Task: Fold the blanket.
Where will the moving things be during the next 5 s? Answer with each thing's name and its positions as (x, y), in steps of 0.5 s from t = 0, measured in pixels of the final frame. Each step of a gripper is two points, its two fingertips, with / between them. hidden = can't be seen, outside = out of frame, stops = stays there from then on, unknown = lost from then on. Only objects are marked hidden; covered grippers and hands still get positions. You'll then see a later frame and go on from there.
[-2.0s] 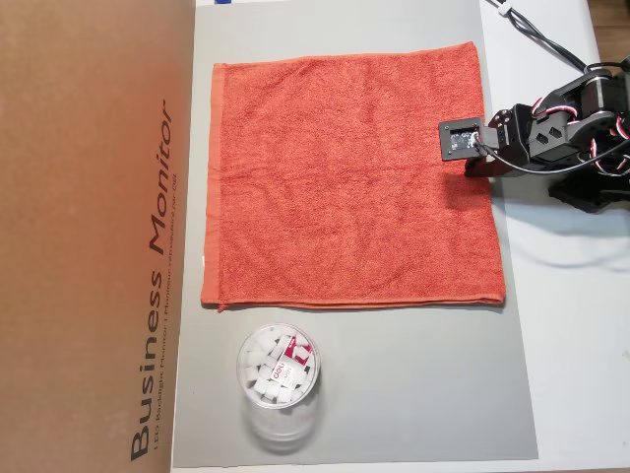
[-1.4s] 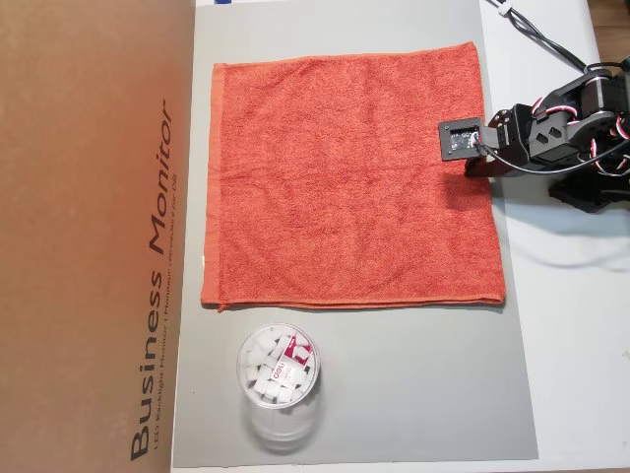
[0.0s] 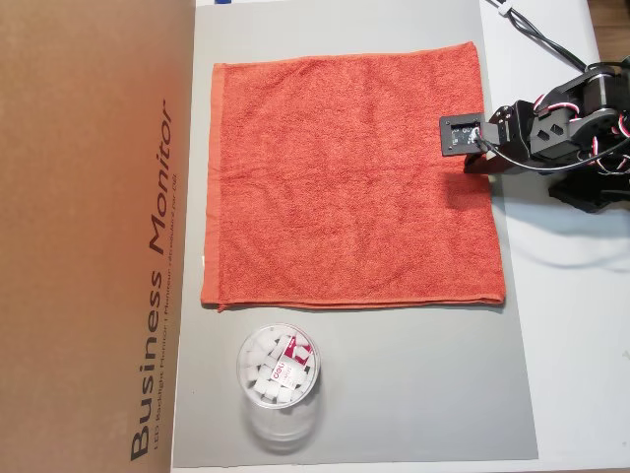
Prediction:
gripper: (463, 168)/(463, 168) (466, 156)/(466, 156) (463, 118)/(463, 118) (473, 59)/(473, 59) (483, 7)/(484, 7) outside outside outside (464, 24)/(486, 10) (461, 41)/(482, 28) (464, 59)/(484, 45)

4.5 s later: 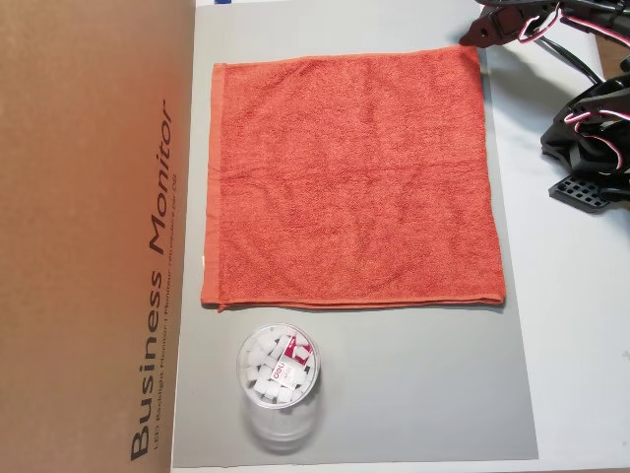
orange-red towel: (352, 179) (352, 179) (352, 179) (352, 179) (352, 179) (352, 179) (353, 178) (357, 173) (365, 167) (370, 161) (374, 156)
gripper: (461, 41)/(482, 28) (464, 59)/(484, 45) (458, 63)/(478, 48) (456, 67)/(475, 51) (451, 63)/(465, 51) (451, 63)/(457, 58) (458, 58)/(458, 57) (465, 47)/(465, 47) (479, 34)/(479, 34) (481, 11)/(481, 11) outside

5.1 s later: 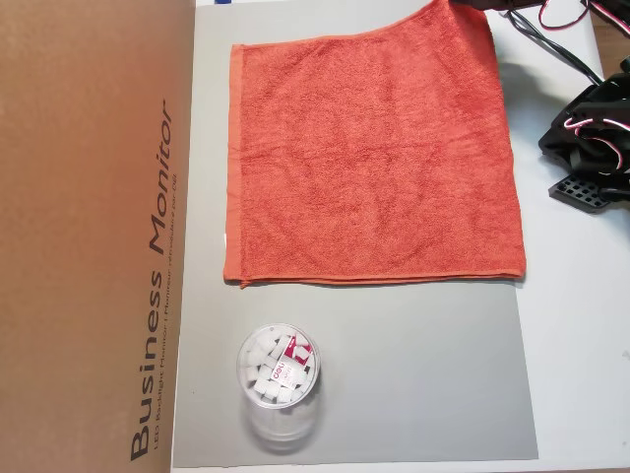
orange-red towel: (373, 156) (369, 157) (364, 160) (356, 166) (355, 173) stops
gripper: outside outside (396, 0)/(396, 0) (354, 6)/(354, 6) (329, 27)/(329, 27) (337, 48)/(342, 37) (352, 96)/(358, 83) (359, 133)/(364, 120) (347, 149)/(352, 136) (344, 160)/(353, 142) (354, 158)/(364, 140)

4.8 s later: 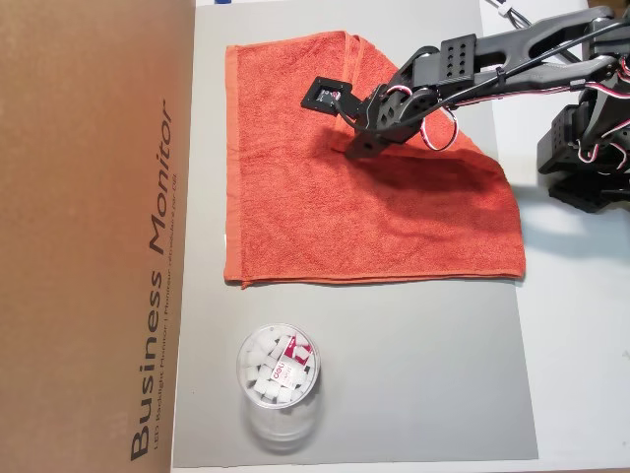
orange-red towel: (355, 173) (355, 173) (355, 173) (354, 172) (345, 175) (336, 181) (333, 186) (332, 189) stops
gripper: (343, 156)/(354, 137) (361, 153)/(361, 152) (358, 133)/(358, 133) (368, 94)/(368, 94) (343, 85)/(343, 85) (299, 103)/(299, 103) (298, 174)/(298, 174) (303, 210)/(303, 210) (287, 233)/(287, 233) (269, 243)/(269, 243) (271, 260)/(269, 245)

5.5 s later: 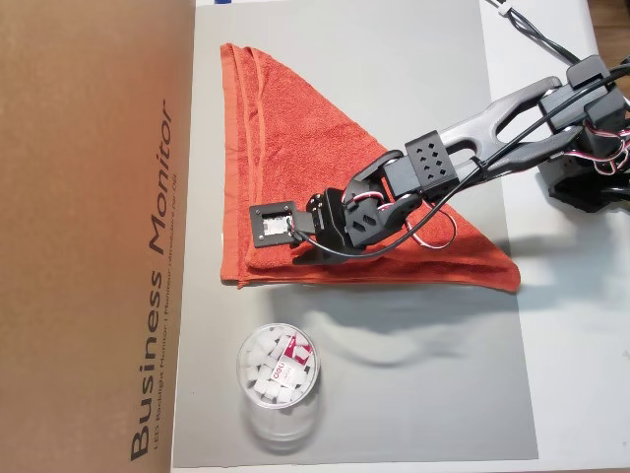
gripper: (292, 260)/(290, 251) (319, 226)/(316, 219) (363, 186)/(345, 154) (440, 169)/(409, 148) (490, 185)/(454, 187) (478, 224)/(441, 225) (500, 283)/(464, 292) (510, 274)/(474, 283) (526, 246)/(488, 257) (514, 244)/(475, 252) (510, 253)/(473, 257)

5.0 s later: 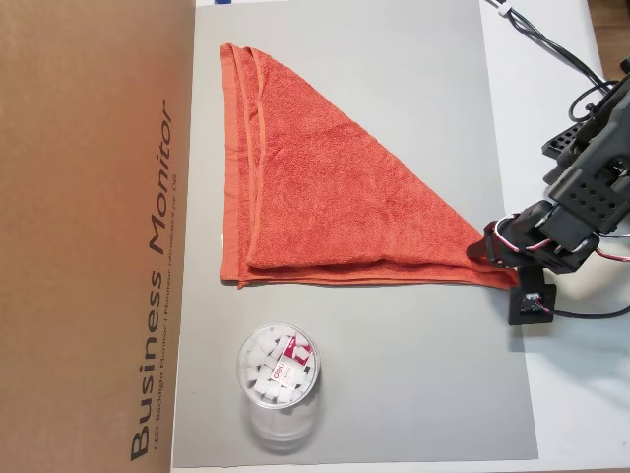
orange-red towel: (329, 192) (335, 199) (342, 204) (344, 205) (336, 203) (336, 203) (336, 203) (338, 203) (337, 202) (338, 201) (342, 198)
gripper: (510, 253)/(473, 257) (513, 269)/(477, 275) (513, 272)/(492, 276) (509, 275)/(502, 276) (505, 270)/(468, 275) (523, 274)/(487, 282) (512, 294)/(486, 300) (506, 294)/(505, 295) (491, 300)/(491, 300) (489, 279)/(488, 279) (518, 260)/(518, 260)

